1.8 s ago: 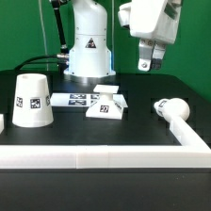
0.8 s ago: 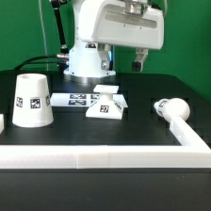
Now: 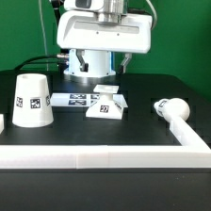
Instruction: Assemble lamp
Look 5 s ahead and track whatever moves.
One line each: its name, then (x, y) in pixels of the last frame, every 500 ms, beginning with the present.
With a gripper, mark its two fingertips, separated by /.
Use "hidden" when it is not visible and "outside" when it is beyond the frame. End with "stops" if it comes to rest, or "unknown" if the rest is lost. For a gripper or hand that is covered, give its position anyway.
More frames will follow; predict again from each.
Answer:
gripper: (87, 71)/(118, 73) (86, 72)/(117, 74) (86, 73)/(115, 75) (91, 81)/(120, 82) (95, 88)/(124, 89) (94, 86)/(123, 87) (90, 86)/(119, 86) (91, 90)/(120, 90) (94, 92)/(118, 92) (96, 92)/(118, 91) (97, 94)/(119, 93)

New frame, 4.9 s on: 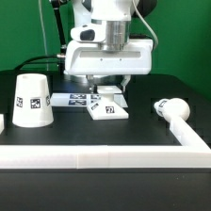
white square lamp base: (108, 105) (111, 111) (119, 119) (127, 128) (142, 137) (159, 137) (162, 137) stops
gripper: (96, 93)/(118, 92) (99, 99)/(122, 98) (103, 104)/(126, 103) (112, 114)/(138, 113) (131, 124)/(160, 122) (149, 123)/(177, 122) (146, 123)/(181, 122) (139, 108)/(175, 107) (154, 88)/(184, 87) (160, 88)/(190, 86) (168, 89)/(194, 87)

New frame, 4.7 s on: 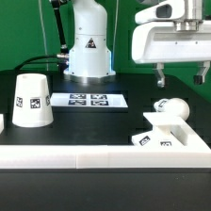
white light bulb: (173, 110) (173, 110) (173, 110) (173, 110) (173, 110) (173, 110) (173, 110) (172, 110) (171, 109) (165, 98) (153, 78)
gripper: (168, 86)/(197, 84) (168, 89)/(194, 87) (159, 92)/(186, 90) (155, 91)/(182, 89) (158, 92)/(184, 91) (162, 99)/(188, 98) (160, 106)/(185, 105) (159, 111)/(184, 109) (160, 113)/(181, 112) (157, 106)/(178, 104) (136, 79)/(159, 73)

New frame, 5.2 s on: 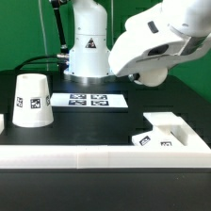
white light bulb: (149, 73) (142, 72) (142, 70) (144, 69) (147, 68) (161, 69) (165, 70) (167, 74) (169, 79) (168, 85) (167, 87)
gripper: (135, 77)/(159, 71) (128, 80)/(152, 74) (127, 70)/(152, 67) (128, 70)/(155, 69) (133, 67)/(161, 68) (154, 68)/(181, 68) (152, 69)/(179, 70) (154, 72)/(180, 73) (156, 78)/(182, 78) (155, 84)/(181, 84) (154, 88)/(179, 88)

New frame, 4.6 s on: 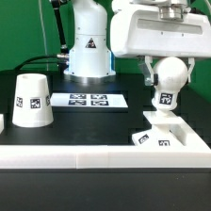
white light bulb: (168, 86) (167, 88) (166, 89) (165, 90) (163, 90) (162, 90) (161, 90) (160, 90) (162, 90) stops
gripper: (155, 85)/(181, 85) (154, 88)/(179, 89) (154, 89)/(179, 89) (148, 78)/(180, 80) (148, 74)/(179, 75) (145, 81)/(176, 80) (145, 85)/(176, 82) (146, 84)/(172, 82) (146, 83)/(177, 82) (144, 83)/(178, 84) (145, 82)/(177, 84)

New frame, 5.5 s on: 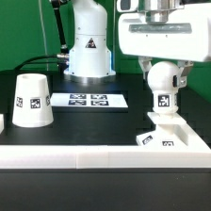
white light bulb: (165, 89) (166, 92) (167, 93) stops
gripper: (153, 81)/(177, 85) (160, 82)/(173, 89) (160, 82)/(178, 90) (157, 85)/(190, 88) (152, 88)/(193, 86) (150, 89)/(191, 84) (149, 90)/(185, 84) (158, 90)/(178, 84) (169, 93)/(170, 86) (175, 93)/(163, 86) (172, 92)/(163, 86)

